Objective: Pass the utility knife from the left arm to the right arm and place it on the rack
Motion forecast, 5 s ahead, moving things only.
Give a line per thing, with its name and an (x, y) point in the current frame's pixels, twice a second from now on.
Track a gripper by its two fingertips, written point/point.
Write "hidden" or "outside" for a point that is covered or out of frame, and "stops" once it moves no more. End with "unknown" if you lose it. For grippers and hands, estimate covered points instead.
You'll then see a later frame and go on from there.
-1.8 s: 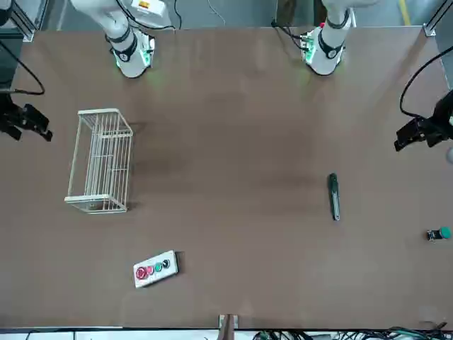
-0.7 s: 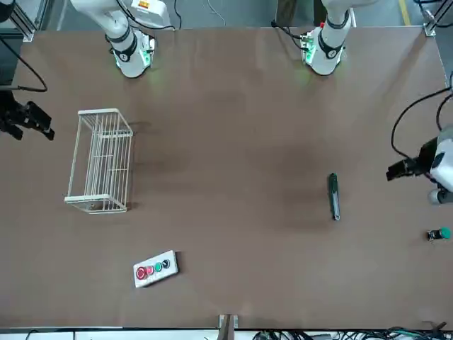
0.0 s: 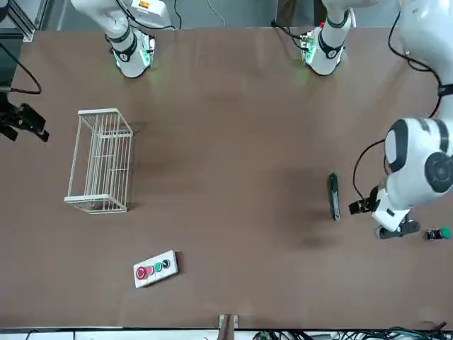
green utility knife: (334, 197) (334, 197) (334, 197) (334, 197) (334, 197) (334, 197) (333, 197) (336, 198) (318, 195) (294, 192) (270, 188)
left gripper: (46, 142)/(49, 135) (47, 147)/(50, 140) (49, 149)/(52, 142) (50, 149)/(54, 141) (53, 148)/(56, 140) (54, 148)/(58, 140) (56, 146)/(59, 139) (58, 145)/(62, 137) (75, 139)/(81, 134) (95, 132)/(105, 132) (115, 125)/(128, 129)
right gripper: (349, 205)/(352, 215) (338, 209)/(340, 218) (328, 207)/(335, 218) (325, 205)/(335, 216) (326, 203)/(336, 214) (329, 206)/(337, 210) (330, 207)/(338, 207) (336, 211)/(344, 208) (319, 209)/(327, 204) (297, 205)/(304, 198) (275, 200)/(282, 193)

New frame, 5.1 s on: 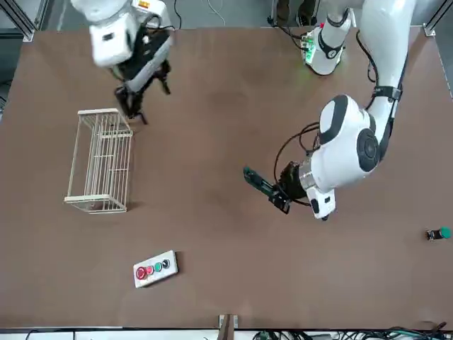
green utility knife: (265, 185) (255, 162) (251, 147) (248, 144) (248, 144) (248, 140) (248, 140) (248, 140) (248, 140) (249, 141) (249, 145)
left gripper: (132, 119)/(147, 124) (186, 145)/(199, 147) (210, 149)/(221, 149) (224, 142)/(234, 139) (227, 147)/(238, 145) (224, 151)/(234, 152) (225, 150)/(235, 152) (228, 146)/(238, 147) (233, 143)/(241, 139) stops
right gripper: (270, 198)/(277, 190) (262, 177)/(269, 170) (258, 165)/(266, 158) (256, 161)/(263, 154) (256, 159)/(263, 152) (256, 155)/(263, 148) (256, 155)/(263, 148) (256, 155)/(263, 148) (255, 155)/(263, 148) (255, 158)/(266, 148) (263, 168)/(276, 150)

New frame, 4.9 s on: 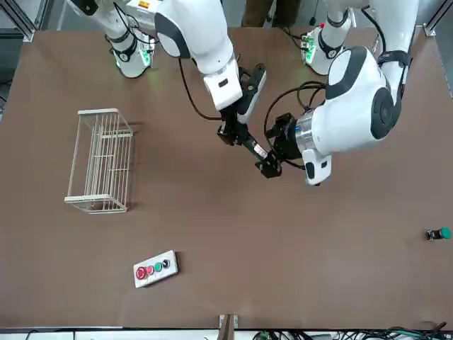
green utility knife: (251, 143) (241, 152) (188, 181) (129, 183) (99, 168) (88, 160) (93, 160) (95, 161) (98, 162) (100, 164) (101, 165)
left gripper: (234, 144)/(242, 140) (229, 151)/(238, 146) (177, 174)/(187, 170) (120, 174)/(131, 170) (92, 161)/(102, 158) (83, 153)/(92, 151) (87, 154)/(97, 151) (90, 154)/(100, 152) (94, 154)/(103, 152) (97, 154)/(106, 152) (99, 155)/(108, 154)
right gripper: (256, 165)/(272, 152) (288, 179)/(295, 143) (343, 192)/(350, 159) (380, 186)/(386, 182) (385, 164)/(388, 172) (389, 138)/(392, 147) (396, 120)/(398, 128) (393, 124)/(395, 132) stops

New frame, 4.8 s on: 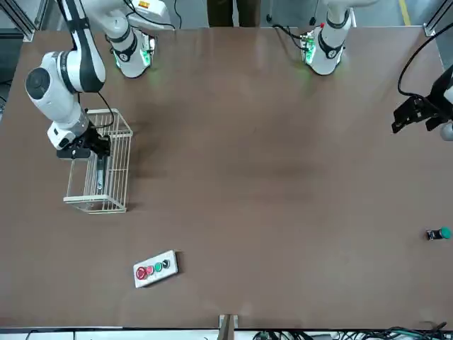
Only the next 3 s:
left gripper: (99, 156)/(108, 154) (98, 155)/(108, 154) (98, 154)/(109, 154) (89, 144)/(96, 141) (66, 126)/(69, 119) (57, 136)/(61, 128) (54, 150)/(58, 142)

